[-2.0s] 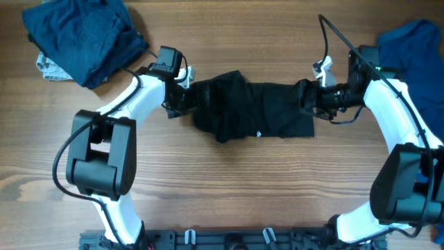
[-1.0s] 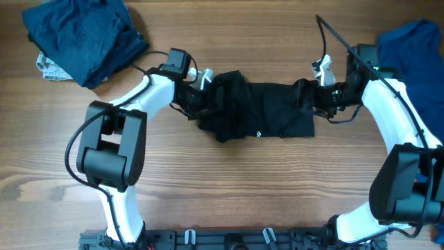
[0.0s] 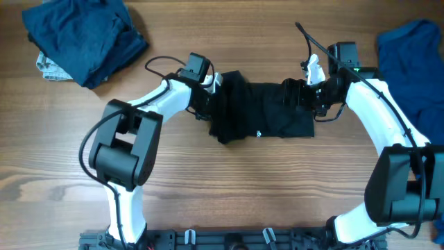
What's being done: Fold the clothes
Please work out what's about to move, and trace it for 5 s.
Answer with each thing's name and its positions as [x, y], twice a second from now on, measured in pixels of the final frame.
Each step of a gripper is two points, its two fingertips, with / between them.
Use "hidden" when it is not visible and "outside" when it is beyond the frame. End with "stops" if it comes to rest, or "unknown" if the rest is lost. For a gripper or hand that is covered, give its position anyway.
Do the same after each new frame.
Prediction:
black garment: [259, 109] [246, 112] [203, 105] [204, 103] [220, 108] [222, 109] [227, 110] [227, 107] stops
robot's left gripper: [229, 114]/[232, 113] [212, 118]/[212, 118] [161, 111]/[162, 111] [183, 96]/[183, 96] [208, 100]/[211, 100] [219, 95]/[226, 96] [241, 101]/[248, 102] [244, 95]/[270, 101] [161, 79]/[196, 70] [138, 90]/[170, 75] [141, 93]/[172, 78]
robot's right gripper: [273, 99]/[297, 107] [274, 101]/[299, 108] [274, 101]/[299, 108] [252, 103]/[278, 109] [240, 110]/[266, 117] [248, 108]/[274, 116] [267, 102]/[291, 112] [279, 97]/[301, 110] [255, 86]/[279, 94] [236, 97]/[263, 102] [231, 99]/[257, 105]

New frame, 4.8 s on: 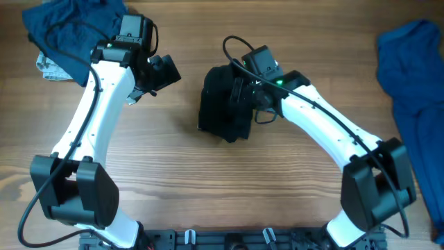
black garment: [226, 104] [226, 104] [228, 103] [230, 103] [230, 103] [231, 101] [231, 102] stops
robot's left gripper: [140, 93]/[172, 78] [141, 93]/[172, 78] [141, 94]/[172, 79] [140, 96]/[172, 81] [140, 96]/[172, 80] [142, 98]/[173, 83] [142, 100]/[173, 85] [142, 100]/[173, 85] [179, 89]/[206, 80] [230, 104]/[231, 104] [221, 119]/[221, 119]
robot's right gripper: [234, 94]/[261, 100] [233, 98]/[258, 103] [250, 93]/[276, 97] [268, 92]/[295, 97] [252, 90]/[280, 94] [219, 66]/[219, 66] [208, 103]/[208, 103] [226, 98]/[226, 98] [249, 43]/[249, 43] [249, 43]/[249, 44] [245, 49]/[245, 50]

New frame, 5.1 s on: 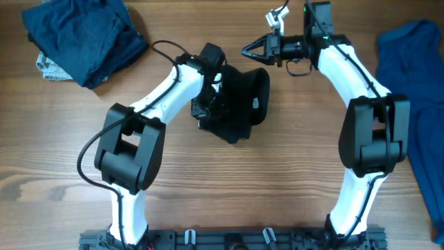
robot's left gripper: [220, 118]/[220, 118] [211, 106]/[219, 105] [199, 107]/[217, 105] [196, 106]/[214, 104] [177, 102]/[195, 98] [177, 103]/[196, 98] [171, 102]/[191, 96] stops
robot's right gripper: [241, 52]/[241, 53] [220, 68]/[220, 68] [219, 83]/[220, 84] [221, 73]/[221, 73] [222, 120]/[223, 121] [213, 94]/[213, 95] [203, 122]/[204, 123] [194, 120]/[194, 120] [200, 119]/[200, 120] [223, 71]/[224, 72] [215, 92]/[216, 93]

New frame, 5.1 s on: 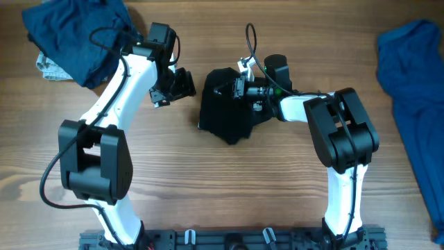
black garment: [234, 104] [234, 104] [234, 104] [234, 104] [246, 108] [257, 113] [269, 117] [244, 86] [220, 56] [195, 26] [139, 20]
robot's left gripper: [170, 102]/[192, 95] [177, 95]/[207, 89] [195, 94]/[222, 90] [201, 98]/[224, 94] [211, 100]/[230, 94] [227, 105]/[245, 100] [249, 113]/[249, 113] [251, 104]/[252, 104] [215, 71]/[216, 70] [181, 22]/[182, 22] outside
robot's right gripper: [215, 92]/[215, 93] [223, 75]/[239, 85] [309, 68]/[335, 86] [321, 81]/[348, 98] [320, 85]/[346, 102] [303, 98]/[326, 118] [301, 102]/[324, 121] [301, 103]/[324, 122] [300, 104]/[324, 122] [300, 108]/[324, 127] [300, 110]/[324, 130]

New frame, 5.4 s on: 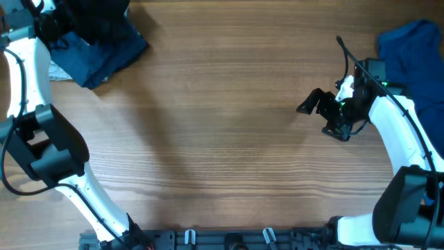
black garment: [94, 15] [82, 23] stops
robot's left gripper: [74, 14]/[76, 13] [51, 44]/[75, 31] [35, 31]/[56, 18] [83, 30]/[83, 30] [105, 5]/[105, 5] outside [75, 22]/[80, 20] outside [48, 38]/[55, 33] outside [93, 38]/[96, 36]

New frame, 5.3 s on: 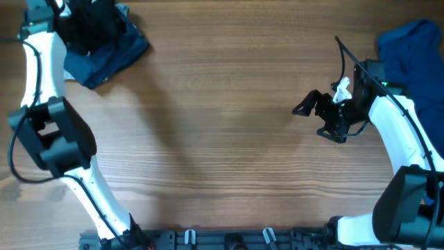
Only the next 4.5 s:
robot's left gripper: [84, 27]/[89, 24] [88, 48]/[93, 45] [80, 43]/[86, 40] [69, 19]/[81, 13] outside outside [28, 41]/[79, 33] [69, 146]/[118, 142] stops
robot's right gripper: [295, 112]/[317, 131] [295, 111]/[317, 130] [295, 111]/[317, 130] [295, 111]/[317, 130] [294, 111]/[317, 130] [316, 96]/[342, 113] [367, 131]/[404, 151] [371, 108]/[407, 129] [367, 104]/[402, 126] [372, 110]/[388, 144]

